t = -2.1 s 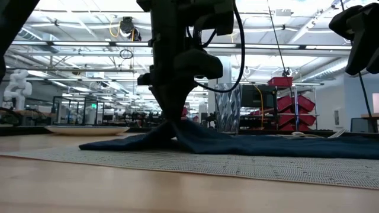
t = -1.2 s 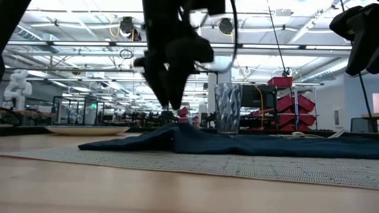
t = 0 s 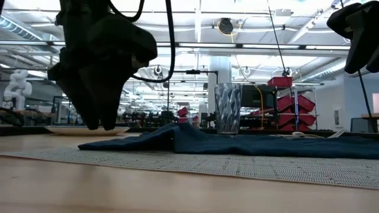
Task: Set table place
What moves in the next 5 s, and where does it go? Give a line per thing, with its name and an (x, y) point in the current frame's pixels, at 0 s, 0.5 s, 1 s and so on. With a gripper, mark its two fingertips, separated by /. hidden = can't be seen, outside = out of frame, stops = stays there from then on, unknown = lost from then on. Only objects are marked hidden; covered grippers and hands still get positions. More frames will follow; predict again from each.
dark blue cloth napkin: (231, 144) (231, 144) (244, 145) (243, 144) (242, 144) (243, 144) (243, 144) (240, 146) (240, 146) (245, 148) (247, 150)
grey woven placemat: (222, 157) (222, 157) (230, 159) (231, 159) (231, 159) (231, 159) (231, 159) (231, 159) (231, 159) (233, 163) (233, 166)
robot's left gripper: (92, 131)/(106, 131) (81, 151)/(95, 151) (106, 160)/(108, 160) (110, 146)/(110, 146) (103, 131)/(103, 131) (121, 122)/(121, 122) (114, 127)/(114, 127) (115, 114)/(118, 108) (126, 108)/(130, 101) (136, 140)/(140, 139) (145, 147)/(149, 148)
robot's right gripper: (367, 70)/(349, 71) (366, 70)/(348, 71) (361, 68)/(344, 69) (348, 63)/(332, 64) (251, 80)/(242, 80) (215, 96)/(208, 99) (252, 126)/(237, 127) (232, 133)/(221, 128) (235, 135)/(223, 130) (310, 155)/(290, 152) (257, 133)/(241, 130)

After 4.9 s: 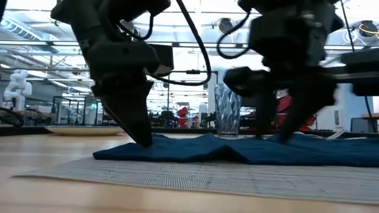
dark blue cloth napkin: (248, 150) (245, 149) (245, 149) (250, 149) (252, 149) (252, 149) (252, 149) (252, 149) (252, 149) (250, 146) (248, 142)
robot's left gripper: (144, 147)/(148, 148) (140, 139)/(143, 141) (152, 124)/(155, 123) (154, 148)/(155, 148) (185, 140)/(190, 137) (196, 135)/(207, 129) (197, 106)/(211, 100) (210, 130)/(229, 126) (198, 139)/(215, 142) (216, 142)/(216, 142) (216, 121)/(216, 121)
robot's right gripper: (278, 142)/(259, 138) (261, 127)/(247, 125) (309, 132)/(293, 132) (295, 152)/(279, 151) (268, 141)/(253, 140) (258, 140)/(245, 137) (264, 143)/(252, 141) (274, 107)/(261, 104) (281, 88)/(267, 87) (280, 88)/(266, 86) (287, 89)/(272, 87)

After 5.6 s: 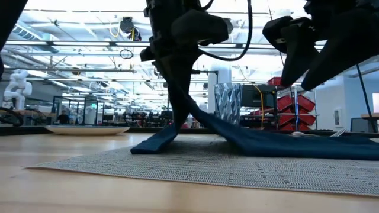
dark blue cloth napkin: (246, 137) (247, 137) (255, 138) (272, 136) (279, 137) (285, 141) (286, 142) (288, 143) (288, 143) (296, 144) (299, 144)
robot's left gripper: (184, 100)/(184, 100) (186, 100)/(186, 100) (202, 98)/(202, 98) (237, 86)/(237, 86) (250, 79)/(250, 79) (263, 111)/(267, 110) (276, 101)/(297, 88) (222, 115)/(235, 115) (208, 122)/(217, 124) (241, 118)/(253, 114) (270, 103)/(285, 95)
robot's right gripper: (302, 88)/(285, 86) outside/(352, 109) outside outside outside outside outside outside stops

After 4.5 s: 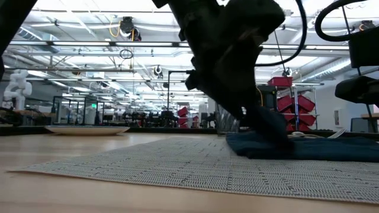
dark blue cloth napkin: (296, 144) (299, 144) (302, 144) (304, 144) (306, 146) (307, 147) (308, 148) (308, 147) (315, 151) (319, 152) (314, 154)
grey woven placemat: (231, 167) (230, 168) (230, 169) (230, 169) (230, 169) (231, 168) (231, 168) (231, 168) (221, 176) (221, 179) (214, 179)
robot's left gripper: (243, 117)/(255, 113) (277, 101)/(293, 93) (281, 108)/(297, 100) (251, 125)/(263, 125) (299, 142)/(316, 137) (307, 134)/(325, 127) (317, 102)/(335, 89) (209, 106)/(214, 108) (257, 137)/(266, 139) (266, 158)/(278, 161) (254, 161)/(264, 165)
robot's right gripper: outside outside outside outside outside (354, 102)/(340, 102) (348, 73)/(331, 78) (322, 122)/(308, 121) (358, 157)/(339, 154) (325, 117)/(318, 116) (292, 122)/(289, 120)

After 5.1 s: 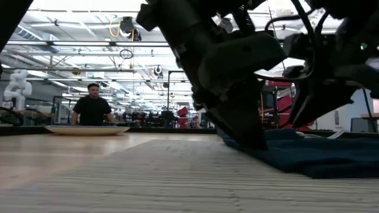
dark blue cloth napkin: (313, 154) (303, 154) (300, 155) (296, 155) (293, 155) (294, 153) (296, 151) (297, 151) (303, 144) (304, 141) (306, 143)
grey woven placemat: (212, 179) (206, 177) (203, 177) (200, 176) stops
robot's left gripper: (249, 162)/(259, 167) (236, 167)/(244, 173) (211, 172)/(215, 181) (213, 171)/(216, 180) (212, 172)/(216, 181) (212, 172)/(215, 181) (213, 172)/(217, 181) (213, 173)/(217, 182) (213, 173)/(217, 182) (229, 162)/(236, 169) (234, 149)/(241, 154)
robot's right gripper: (294, 127)/(291, 124) (302, 146)/(299, 143) (362, 128)/(355, 128) (354, 136)/(349, 135) (329, 139)/(327, 139) (339, 144)/(337, 146) (337, 145)/(335, 149) (333, 144)/(333, 144) (324, 108)/(324, 108) (319, 103)/(319, 103) (308, 115)/(308, 115)

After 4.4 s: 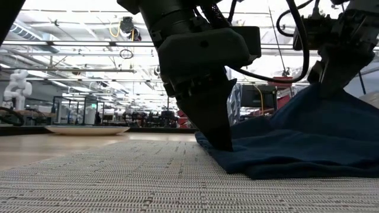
dark blue cloth napkin: (303, 140) (305, 143) (306, 145) (298, 149) (285, 149) (277, 151) stops
robot's left gripper: (218, 170)/(223, 178) (234, 152)/(241, 158) (234, 89)/(241, 88) outside outside (164, 24)/(163, 17) (161, 34)/(160, 29) (161, 34)/(160, 29) (144, 77)/(143, 78) (148, 78)/(148, 77) (149, 77)/(148, 77)
robot's right gripper: (320, 101)/(320, 101) (310, 115)/(310, 115) (295, 107)/(295, 107) (278, 123)/(278, 123) (238, 112)/(237, 113) (244, 132)/(243, 140) (218, 98)/(219, 112) (251, 91)/(245, 108) (338, 109)/(319, 111) (333, 128)/(315, 126) (332, 154)/(319, 149)

